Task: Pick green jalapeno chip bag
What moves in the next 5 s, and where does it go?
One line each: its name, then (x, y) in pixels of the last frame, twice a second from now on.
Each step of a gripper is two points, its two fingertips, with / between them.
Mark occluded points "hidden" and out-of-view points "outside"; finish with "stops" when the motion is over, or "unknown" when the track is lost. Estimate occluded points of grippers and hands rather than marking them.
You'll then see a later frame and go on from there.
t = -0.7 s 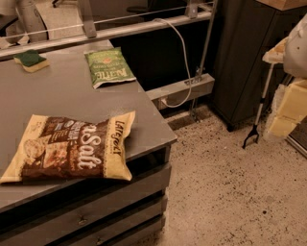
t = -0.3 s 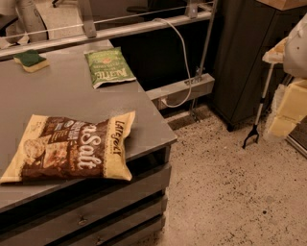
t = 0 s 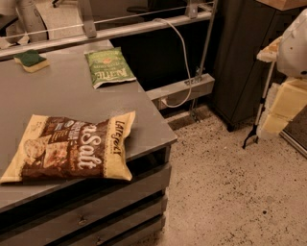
robot gripper: (261, 136)/(258, 57) (222, 115)/(226, 49) (185, 98)/(196, 44) (169, 92)/(182, 44) (154, 89)/(167, 43) (137, 85)/(151, 40) (119, 76)/(133, 35) (111, 73)/(126, 36) (108, 74)/(124, 40) (108, 74)/(123, 47) (106, 71)/(117, 52)

